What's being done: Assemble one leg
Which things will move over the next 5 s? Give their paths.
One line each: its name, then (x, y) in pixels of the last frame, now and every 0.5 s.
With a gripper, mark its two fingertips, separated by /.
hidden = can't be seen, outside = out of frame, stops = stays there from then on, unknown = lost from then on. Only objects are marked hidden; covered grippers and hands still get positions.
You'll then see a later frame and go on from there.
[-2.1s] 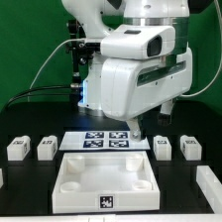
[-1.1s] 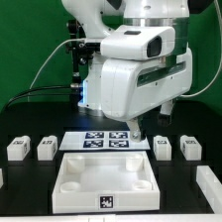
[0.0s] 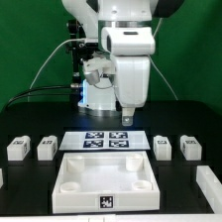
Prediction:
white square tabletop: (106, 181) (106, 181) (106, 181) (106, 181) (106, 180) (106, 180) (116, 190) (134, 195) (152, 195) (161, 195) (161, 195)
gripper: (125, 123)/(119, 111) (116, 135)/(112, 121) (103, 167)/(102, 151) (99, 164)/(99, 156) (99, 161)/(99, 159) (99, 161)/(99, 159) (108, 170)/(108, 169) (124, 175)/(124, 173) (135, 174)/(135, 173) (145, 174)/(145, 172) (145, 176)/(144, 168)

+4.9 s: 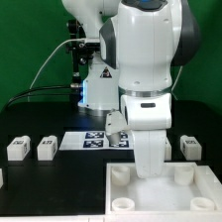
gripper: (145, 173)/(144, 170) (146, 181)/(143, 164) (145, 182)/(142, 163) (148, 167)/(149, 150) (188, 140)/(206, 129) (186, 137)/(217, 131) (189, 138)/(219, 133) (186, 136)/(216, 132) (183, 141)/(212, 138) (183, 147)/(212, 144) (181, 149)/(210, 147)

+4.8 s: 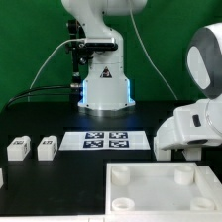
white table leg with markers: (191, 148) (192, 148) (193, 147) (188, 129) (182, 113) (177, 106) (182, 116) (184, 132) (190, 144) (198, 159) (206, 175)
gripper: (182, 149)/(210, 147) (184, 149)/(206, 148) (189, 149)/(202, 148) (188, 148)/(201, 147) (177, 112)/(191, 109) (170, 102)/(185, 100) (171, 108)/(190, 106) (167, 113)/(187, 111) (180, 136)/(200, 133) (189, 154)/(209, 151) (196, 165)/(215, 161)

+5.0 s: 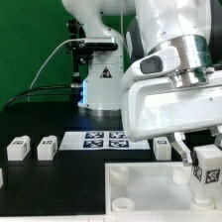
white table leg with markers: (206, 175) (206, 178) (206, 181) (204, 179) (204, 179) (203, 179) (204, 179) (204, 179) (205, 179) (205, 179) (204, 177)
gripper: (196, 165)/(215, 161) (195, 171)/(214, 167) (195, 171)/(214, 168) (184, 174)/outside (183, 175)/outside (175, 165)/(219, 157) (180, 156)/outside (194, 170)/outside (193, 184)/outside (193, 178)/outside (196, 177)/(215, 171)

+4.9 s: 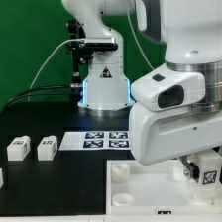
white table leg with markers: (205, 177) (203, 180) (202, 182) (208, 182) (209, 182) (209, 182) (210, 182) (208, 182) (205, 182) stops
gripper: (196, 177)/(216, 171) (193, 178)/(214, 174) (195, 176)/(215, 179) (208, 176)/(218, 185) (207, 176)/(220, 191) (200, 168)/outside (186, 173)/outside (198, 171)/(220, 172) (203, 171)/(215, 179) (204, 171)/(214, 180) (197, 168)/outside

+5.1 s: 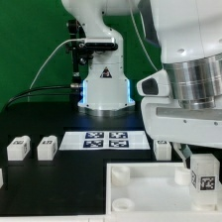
gripper: (195, 169)/outside (181, 178)/outside (195, 176)/outside (190, 176)/(206, 180) (192, 173)/(197, 179) (187, 171)/(220, 178) (181, 175)/outside (191, 173)/outside (196, 171)/(210, 177) (198, 170)/(204, 177) (184, 171)/outside

